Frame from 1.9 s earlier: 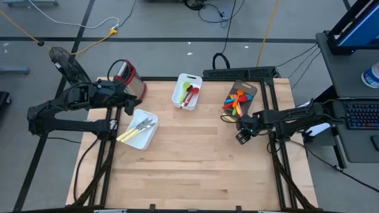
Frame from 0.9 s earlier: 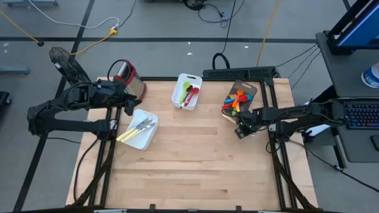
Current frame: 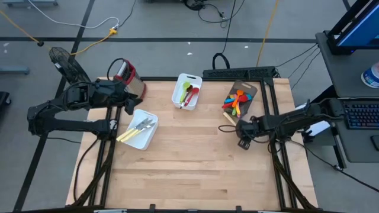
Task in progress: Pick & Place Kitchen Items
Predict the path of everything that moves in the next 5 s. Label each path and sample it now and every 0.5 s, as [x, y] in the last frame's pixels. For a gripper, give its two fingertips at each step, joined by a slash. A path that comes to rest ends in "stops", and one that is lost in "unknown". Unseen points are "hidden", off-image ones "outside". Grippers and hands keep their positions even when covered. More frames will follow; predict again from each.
knife with pale yellow handle: [237, 127] [227, 143] [227, 145] stops
robot's left gripper: [138, 96]/[143, 100] [138, 96]/[143, 100] [139, 98]/[144, 102] [140, 101]/[144, 104] [151, 104]/[154, 108] [177, 118]/[179, 125] [177, 115]/[179, 122] [170, 111]/[172, 118] [166, 113]/[169, 120] [166, 111]/[169, 118] [166, 110]/[168, 117]
robot's right gripper: [245, 142]/[247, 138] [239, 150]/[239, 148] [238, 152]/[238, 150] [230, 150]/[230, 146] [222, 145]/[223, 141] [217, 140]/[217, 137] [220, 141]/[220, 140] [224, 152]/[224, 148] [222, 152]/[222, 148] [223, 148]/[224, 144] [222, 147]/[223, 143]

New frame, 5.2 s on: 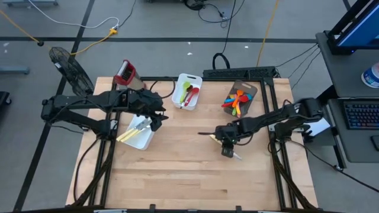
knife with pale yellow handle: [226, 147] [224, 147] [220, 145] [216, 141] [213, 134] [207, 123] [198, 113] [195, 112] [195, 115] stops
robot's left gripper: [166, 110]/[168, 117] [166, 110]/[168, 117] [166, 110]/[168, 117] [166, 114]/[168, 121] [167, 118]/[169, 124] [169, 127]/[169, 132] [169, 127]/[170, 132] [174, 129]/[175, 133] [176, 125]/[178, 129] [181, 129]/[182, 133] [183, 132]/[183, 133]
robot's right gripper: [223, 148]/[224, 144] [219, 146]/[219, 142] [221, 144]/[220, 142] [214, 143]/[214, 142] [209, 140]/[208, 138] [200, 128]/[200, 126] [192, 118]/[191, 117] [187, 118]/[187, 117] [186, 122]/[186, 121] stops

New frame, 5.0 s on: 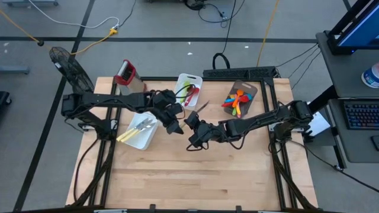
knife with pale yellow handle: [193, 115] [192, 115] [179, 110] [151, 115] [138, 127] [137, 130] stops
robot's left gripper: [183, 132]/[183, 133] [181, 132]/[181, 133] [172, 128]/[172, 129] [148, 127]/[149, 128] [128, 139]/[129, 140] [124, 147]/[125, 148] [121, 151]/[123, 152] [123, 149]/[124, 150] [122, 144]/[127, 148] [132, 127]/[137, 132] [126, 99]/[130, 104]
robot's right gripper: [186, 122]/[185, 121] [186, 122]/[185, 119] [191, 117]/[190, 113] [198, 114]/[197, 109] [202, 111]/[203, 104] [214, 116]/[214, 109] [227, 118]/[227, 112] [232, 117]/[232, 111] [232, 117]/[232, 111] [232, 110]/[233, 105] [234, 108]/[236, 103]

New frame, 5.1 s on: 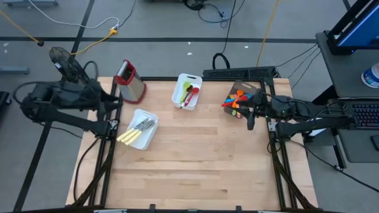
robot's left gripper: [123, 99]/[125, 104] [117, 105]/[117, 112] [126, 114]/[125, 120] [124, 113]/[122, 119] [137, 120]/[135, 127] [141, 124]/[139, 131] [146, 122]/[146, 128] [149, 119]/[148, 126] stops
robot's right gripper: [234, 108]/[236, 103] [234, 107]/[236, 102] [232, 111]/[233, 106] [240, 111]/[242, 107] [236, 116]/[237, 112] stops

